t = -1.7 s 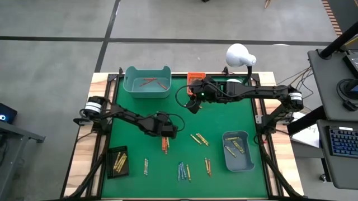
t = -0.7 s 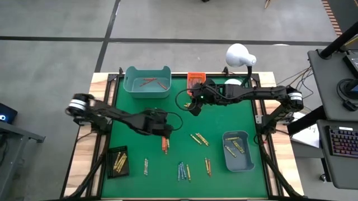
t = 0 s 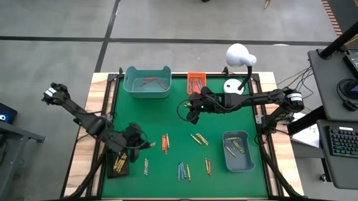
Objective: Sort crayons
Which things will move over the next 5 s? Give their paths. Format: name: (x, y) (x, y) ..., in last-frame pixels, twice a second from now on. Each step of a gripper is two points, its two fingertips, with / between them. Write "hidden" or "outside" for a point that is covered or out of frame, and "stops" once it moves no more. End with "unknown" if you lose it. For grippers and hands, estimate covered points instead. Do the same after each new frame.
yellow crayon: (149, 146) hidden hidden hidden hidden (119, 167) stops
robot's left gripper: (151, 146)/(151, 146) (115, 164)/(115, 164) (113, 162)/(115, 164) (131, 147)/(132, 149) (146, 126)/(147, 129) (154, 120)/(155, 123) (153, 115)/(154, 118) stops
robot's right gripper: (187, 106)/(190, 102) (187, 106)/(190, 102) (187, 106)/(190, 102) (185, 107)/(187, 104) (190, 113)/(192, 109) (201, 129)/(204, 126) (203, 133)/(206, 130) (202, 136)/(205, 133) (201, 137)/(203, 133) stops

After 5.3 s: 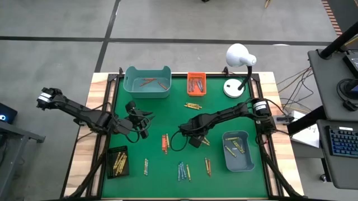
yellow-green crayon: (204, 138) (202, 130) (213, 126) (234, 143) (239, 149) (234, 149) stops
robot's right gripper: (200, 135)/(203, 131) (196, 126)/(196, 126) (202, 118)/(202, 117) (232, 140)/(232, 140) (235, 145)/(235, 145) (231, 144)/(233, 142) (223, 135)/(226, 133) (200, 108)/(201, 107) (190, 106)/(191, 105) stops

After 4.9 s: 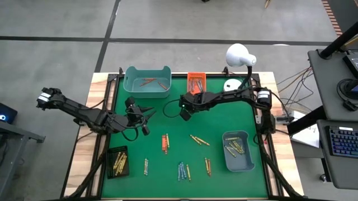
robot's left gripper: (154, 107)/(156, 110) (154, 107)/(156, 110) (154, 107)/(156, 110) (155, 107)/(156, 110) (155, 107)/(156, 110) (155, 107)/(156, 110) (155, 107)/(156, 110) (155, 107)/(156, 110) (155, 107)/(156, 109) (157, 110)/(158, 113) (158, 118)/(158, 121)
robot's right gripper: (190, 107)/(191, 106) (190, 106)/(191, 105) (190, 106)/(191, 105) (189, 106)/(190, 105) (190, 106)/(191, 105) (188, 106)/(190, 105) (187, 109)/(189, 108) (186, 111)/(188, 110) (182, 116)/(186, 112) (183, 115)/(183, 115) (180, 117)/(180, 117)

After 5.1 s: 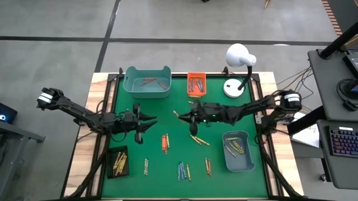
yellow crayon: (178, 116) (173, 119) (168, 121) (168, 121) hidden (109, 159) (114, 165) stops
robot's left gripper: (157, 118)/(157, 121) (161, 118)/(162, 125) (169, 117)/(170, 125) (171, 120)/(171, 120) (158, 127)/(158, 127) (119, 149)/(119, 149) (117, 154)/(118, 155) (119, 152)/(121, 154) (140, 130)/(141, 133) (147, 119)/(148, 122) (154, 124)/(154, 127)
robot's right gripper: (178, 116)/(178, 116) (172, 119)/(172, 119) (169, 122)/(169, 122) (169, 123)/(169, 122) (172, 118)/(173, 113) (173, 117)/(174, 112) (173, 118)/(174, 113) (174, 123)/(175, 118) (181, 128)/(182, 125) (191, 131)/(192, 129) (193, 132)/(194, 130)

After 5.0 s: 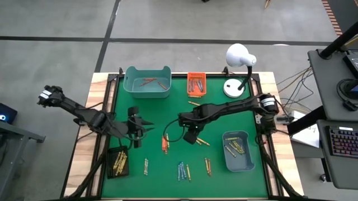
yellow-green crayon: (196, 139) (196, 139) (196, 139) (196, 139) (196, 139) (196, 139) (195, 137) (193, 132) (216, 137) (239, 147) (239, 148)
robot's left gripper: (154, 124)/(154, 127) (155, 120)/(155, 123) (154, 118)/(155, 121) (154, 118)/(155, 121) (154, 118)/(155, 121) (154, 117)/(155, 121) (154, 117)/(155, 121) (153, 111)/(154, 114) stops
robot's right gripper: (193, 132)/(194, 130) (189, 136)/(192, 131) (191, 138)/(193, 134) (190, 137)/(191, 133) (189, 137)/(190, 134) (189, 136)/(189, 135) (184, 135)/(184, 135) (181, 130)/(181, 130) (206, 131)/(206, 131) (230, 141)/(230, 141) (230, 144)/(231, 142)

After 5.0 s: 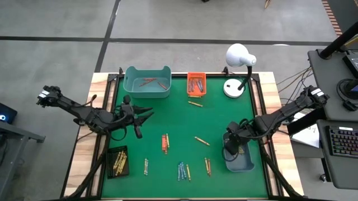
light blue crayon: (179, 173) (179, 173) (179, 173) (179, 173) (179, 173) (179, 173) (179, 173) (178, 171) (177, 170) (176, 166) (174, 162)
robot's left gripper: (153, 108)/(154, 111) (155, 110)/(156, 112) (167, 142)/(168, 143) (172, 162)/(173, 163) (175, 170)/(180, 173) (173, 171)/(179, 175) (175, 171)/(181, 175) (176, 171)/(181, 175) (175, 170)/(179, 173) (171, 169)/(171, 169) (174, 161)/(174, 161)
robot's right gripper: (230, 144)/(231, 142) (226, 141)/(228, 138) (221, 141)/(222, 138) (221, 141)/(222, 138) (221, 141)/(222, 138) (221, 141)/(222, 138) (221, 141)/(222, 138) (221, 141)/(222, 138) (221, 141)/(222, 138) (220, 139)/(221, 137) (215, 140)/(216, 138)

